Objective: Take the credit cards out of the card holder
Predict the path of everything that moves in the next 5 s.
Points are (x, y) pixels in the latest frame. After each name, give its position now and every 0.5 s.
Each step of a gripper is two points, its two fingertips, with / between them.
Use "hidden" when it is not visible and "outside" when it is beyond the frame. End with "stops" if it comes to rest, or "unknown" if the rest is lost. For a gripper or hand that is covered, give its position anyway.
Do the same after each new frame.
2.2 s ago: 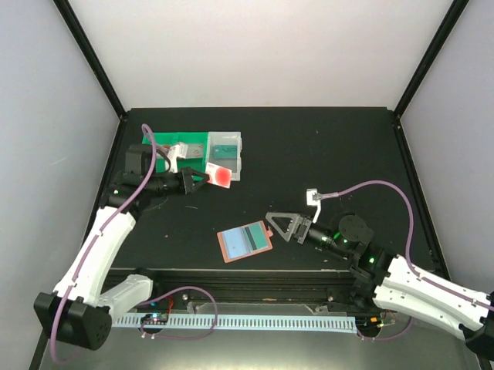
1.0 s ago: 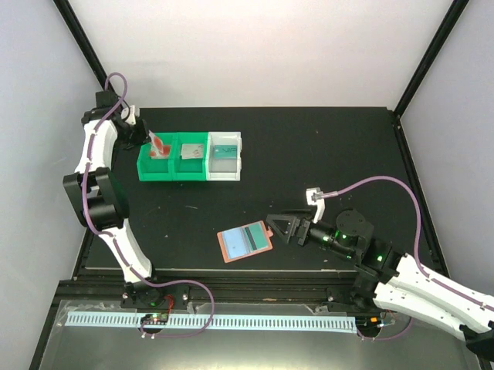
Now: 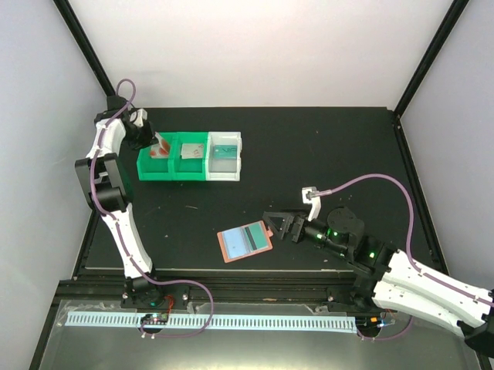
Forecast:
robot's left gripper: (157, 142)/(157, 142) (154, 144)/(159, 142) (147, 136)/(155, 132) (138, 134)/(163, 123) (172, 170)/(196, 162) (200, 206)/(220, 201) (218, 226)/(233, 222) (221, 235)/(231, 231) (221, 241)/(230, 236) (227, 237)/(233, 234) (238, 232)/(238, 231)
robot's right gripper: (264, 215)/(279, 212) (262, 215)/(279, 212) (263, 216)/(279, 213) (266, 219)/(284, 217) (267, 221)/(290, 219) (266, 228)/(276, 226) (260, 231)/(270, 229) (262, 235)/(267, 234) (266, 239)/(268, 239) stops

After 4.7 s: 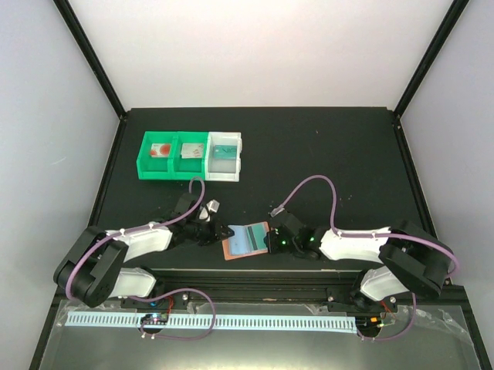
robot's left gripper: (231, 235)/(233, 234) (239, 232)/(240, 232) (228, 233)/(234, 231) (229, 230)/(239, 226) (239, 235)/(246, 232) (243, 240)/(250, 237) (247, 239)/(252, 238) (249, 239)/(253, 237) (249, 238)/(253, 237) (248, 239)/(253, 237) (249, 239)/(249, 239)

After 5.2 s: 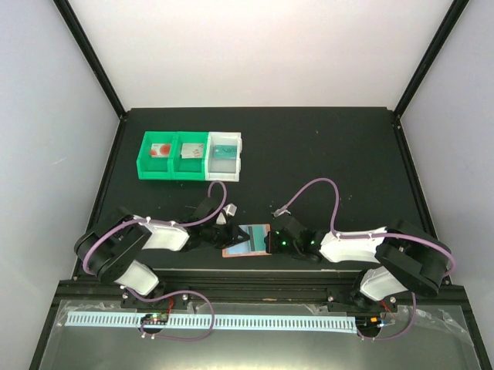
robot's right gripper: (265, 240)/(265, 240) (264, 241)/(264, 241) (263, 241)/(263, 241) (263, 240)/(263, 240) (263, 241)/(263, 241) (263, 241)/(263, 241) (263, 241)/(263, 241) (263, 242)/(264, 242) (256, 241)/(258, 241) stops

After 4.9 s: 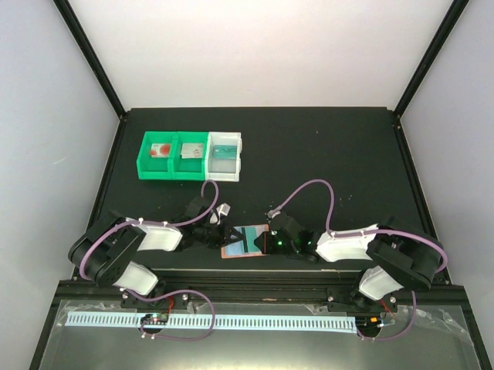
teal VIP card: (249, 240) (242, 238) (235, 235) (234, 228) (233, 220) (232, 220) (231, 223) (235, 223) (240, 215) (242, 211) (242, 209)
robot's left gripper: (242, 238)/(242, 238) (237, 238)/(237, 238) (229, 233)/(229, 233) (227, 220)/(227, 220) (224, 215)/(224, 215) (226, 222)/(226, 222) (224, 225)/(224, 225) (219, 226)/(223, 214) (218, 218)/(224, 213) (219, 214)/(219, 214) (224, 214)/(223, 213)
robot's right gripper: (255, 242)/(258, 242) (258, 242)/(262, 242) (264, 241)/(269, 241) (256, 231)/(260, 226) (243, 240)/(246, 229) (235, 241)/(238, 225) (235, 238)/(236, 230) (239, 228)/(239, 228) (246, 218)/(246, 218) (253, 210)/(253, 210) (253, 210)/(253, 210)

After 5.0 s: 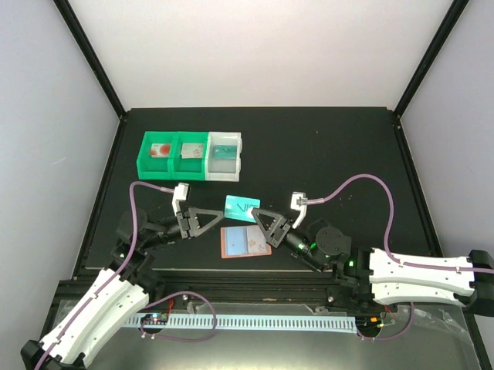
teal VIP card: (242, 209) (241, 209) (240, 206) (232, 189) (222, 169) (218, 156) (222, 150) (224, 147) (225, 146) (226, 149) (225, 152)
robot's left gripper: (224, 214)/(223, 213) (226, 215)/(226, 215) (225, 213)/(225, 213) (223, 203)/(223, 203) (207, 176)/(207, 176) (209, 162)/(209, 161) (215, 151)/(215, 151) (217, 146)/(217, 146) (218, 148)/(219, 147) (216, 147)/(221, 144) (214, 147)/(225, 141)
robot's right gripper: (253, 210)/(253, 210) (252, 211)/(252, 211) (248, 214)/(254, 214) (255, 220)/(273, 220) (262, 225)/(280, 222) (259, 226)/(279, 221) (256, 224)/(277, 219) (256, 223)/(278, 217) (257, 221)/(279, 216) (261, 219)/(283, 215) (261, 221)/(282, 216)

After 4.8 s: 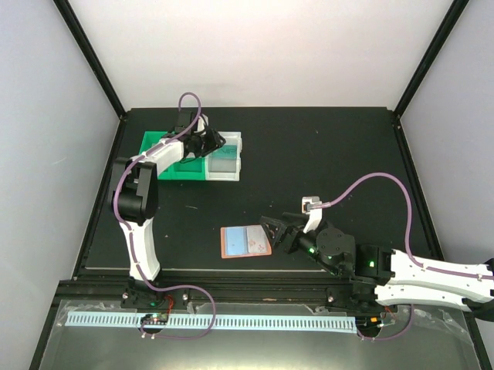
robot's left gripper: (215, 147)/(224, 141) (208, 136)/(223, 128) (195, 164)/(216, 157) (201, 211)/(216, 207) (214, 233)/(225, 229) (225, 238)/(227, 237) (228, 244)/(228, 244) stops
robot's right gripper: (261, 220)/(283, 215) (258, 225)/(281, 218) (261, 229)/(287, 222) (261, 236)/(274, 233) (258, 241)/(267, 239) (256, 247)/(265, 245) stops

